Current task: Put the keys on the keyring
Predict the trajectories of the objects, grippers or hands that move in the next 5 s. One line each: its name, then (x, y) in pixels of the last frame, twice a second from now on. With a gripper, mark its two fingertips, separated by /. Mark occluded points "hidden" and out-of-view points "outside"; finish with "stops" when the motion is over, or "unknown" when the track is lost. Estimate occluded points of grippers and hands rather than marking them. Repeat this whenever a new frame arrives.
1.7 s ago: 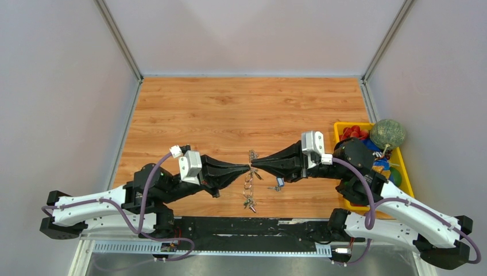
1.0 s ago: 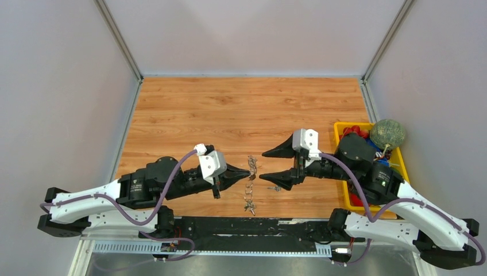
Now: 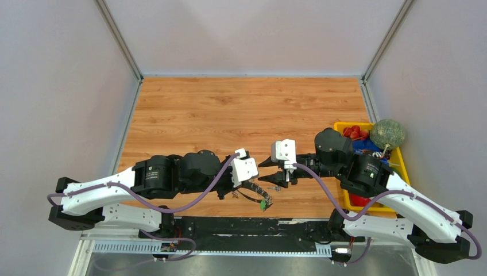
large metal keyring with keys: (253, 193) (252, 196) (250, 198) (252, 195) (251, 191) (249, 188) (251, 183) (257, 182) (255, 185) (257, 190) (258, 189)
robot's left gripper: (247, 181)/(247, 181) (248, 182)/(248, 182) (248, 180)/(248, 180) (246, 180)/(246, 180) (237, 166)/(242, 186) (238, 165)/(244, 188) (243, 162)/(250, 186) (244, 165)/(249, 184) (248, 166)/(252, 184) (253, 170)/(256, 183) (256, 176)/(257, 179)
robot's right gripper: (258, 178)/(258, 166) (253, 183)/(252, 172) (250, 181)/(249, 173) (248, 178)/(248, 178) (251, 179)/(251, 179) (250, 172)/(250, 172) (252, 168)/(252, 168) (259, 164)/(259, 164) (260, 169)/(260, 169) (259, 174)/(259, 174) (258, 176)/(258, 176)

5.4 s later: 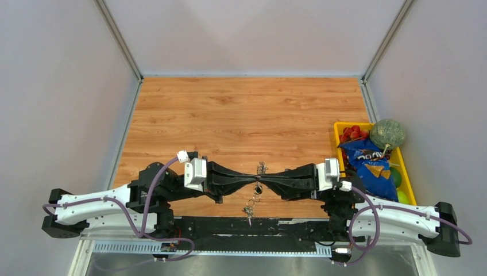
large metal keyring with keys: (256, 191) (257, 188) (256, 182) (247, 176) (235, 171) (229, 168) (229, 174) (225, 178) stops
robot's left gripper: (257, 178)/(257, 178) (258, 174)/(258, 174) (257, 172)/(257, 172) (245, 161)/(245, 161) (231, 155)/(231, 155) (225, 156)/(225, 156) (222, 161)/(222, 161) (220, 164)/(220, 164) stops
robot's right gripper: (258, 178)/(258, 178) (261, 176)/(261, 175) (273, 173)/(277, 156) (275, 158)/(288, 147) (273, 176)/(285, 173) (272, 188)/(283, 189) (272, 188)/(280, 191) (272, 183)/(279, 187) (277, 182)/(282, 186) (279, 182)/(284, 184) (281, 183)/(281, 183)

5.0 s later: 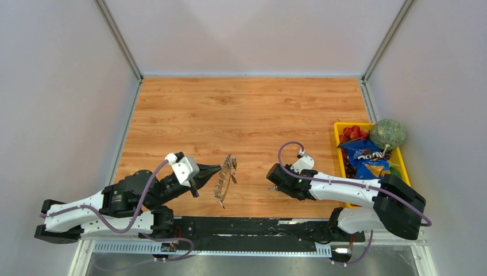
large metal keyring with keys: (225, 179) (224, 178) (226, 176) (231, 171) (233, 170) (233, 171) (234, 172) (234, 172) (236, 177) (237, 182) (236, 185)
key with blue tag: (279, 184) (276, 169) (261, 162) (246, 161) (241, 162) (240, 164) (238, 166) (237, 163) (237, 168) (237, 174) (237, 177)
robot's left gripper: (221, 167)/(221, 167) (221, 166)/(221, 166) (223, 162)/(223, 162) (227, 157)/(227, 157) (231, 156)/(231, 156) (232, 156)/(232, 156) (232, 157)/(232, 157) (231, 158)/(231, 158) (232, 163)/(232, 163) (232, 168)/(232, 168) (235, 170)/(235, 170)
robot's right gripper: (281, 183)/(281, 183) (278, 165)/(278, 165) (263, 153)/(263, 153) (245, 153)/(245, 153) (239, 155)/(239, 155) (235, 156)/(235, 156) (235, 154)/(235, 154) (237, 153)/(237, 153) (241, 163)/(243, 152) (242, 167)/(243, 155) (242, 172)/(241, 159)

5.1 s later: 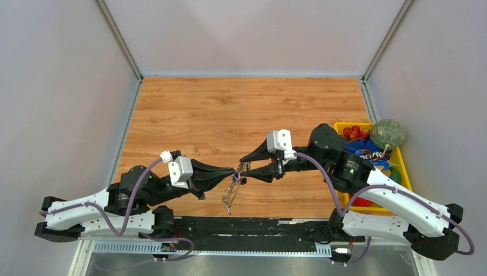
large metal keyring with keys: (235, 185) (233, 187) (234, 186) (235, 187) (237, 192) (237, 197) (237, 200) (237, 199) (237, 198) (236, 196) (235, 193)
key with blue tag: (237, 178) (236, 179) (237, 180) (237, 183) (239, 187) (240, 192) (238, 194) (237, 194) (239, 193) (239, 190) (236, 188)
robot's left gripper: (235, 170)/(235, 170) (235, 170)/(235, 170) (233, 169)/(234, 173) (226, 167)/(229, 178) (232, 176)/(235, 186) (232, 176)/(234, 185) (235, 181)/(236, 186) (235, 182)/(236, 186) (237, 185)/(237, 185) (238, 183)/(238, 183) (231, 177)/(231, 177)
robot's right gripper: (240, 173)/(239, 161) (238, 171)/(238, 167) (237, 170)/(237, 170) (236, 175)/(236, 175) (239, 180)/(239, 180) (238, 186)/(238, 186) (237, 187)/(237, 187) (236, 188)/(236, 188) (237, 187)/(237, 187) (244, 182)/(243, 172) (247, 182)/(247, 171)

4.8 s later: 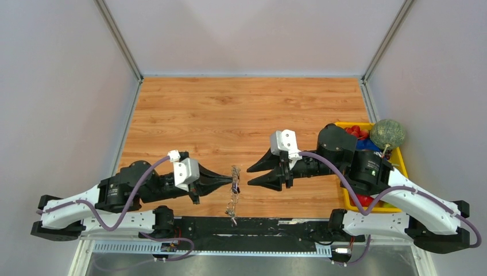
robot's left gripper: (233, 180)/(233, 180) (231, 175)/(231, 175) (230, 175)/(230, 175) (229, 176)/(229, 176) (229, 176)/(229, 176) (227, 176)/(227, 176) (228, 176)/(228, 176) (228, 178)/(228, 178) (219, 174)/(220, 186) (230, 182)/(232, 196) (231, 182)/(233, 193)
robot's right gripper: (248, 182)/(247, 171) (242, 181)/(241, 168) (237, 177)/(237, 166) (235, 177)/(234, 172) (230, 182)/(229, 178) (229, 183)/(229, 179) (229, 182)/(229, 181) (229, 181)/(229, 181) (233, 187)/(233, 187) stops

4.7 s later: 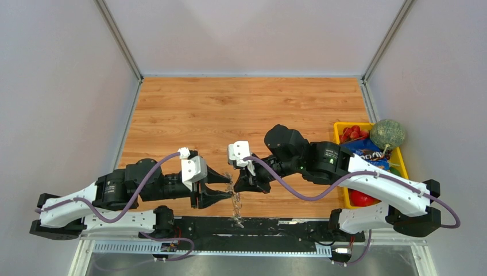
large metal keyring with keys: (234, 198) (233, 200) (232, 201) (232, 201) (235, 201) (235, 199) (232, 199) (222, 200) (218, 199) (224, 199) (228, 200)
robot's left gripper: (230, 181)/(233, 195) (232, 183)/(234, 193) (234, 188)/(234, 189) (234, 188)/(234, 188) (235, 187)/(235, 187) (232, 185)/(232, 185) (230, 185)/(230, 185) stops
robot's right gripper: (235, 189)/(235, 189) (234, 191)/(234, 191) (234, 192)/(234, 192) (234, 194)/(234, 188) (239, 185)/(239, 175) (234, 187)/(234, 176) (233, 188)/(233, 188) (228, 192)/(228, 191) (229, 191)/(229, 187) (232, 190)/(232, 182) (228, 190)/(227, 183)

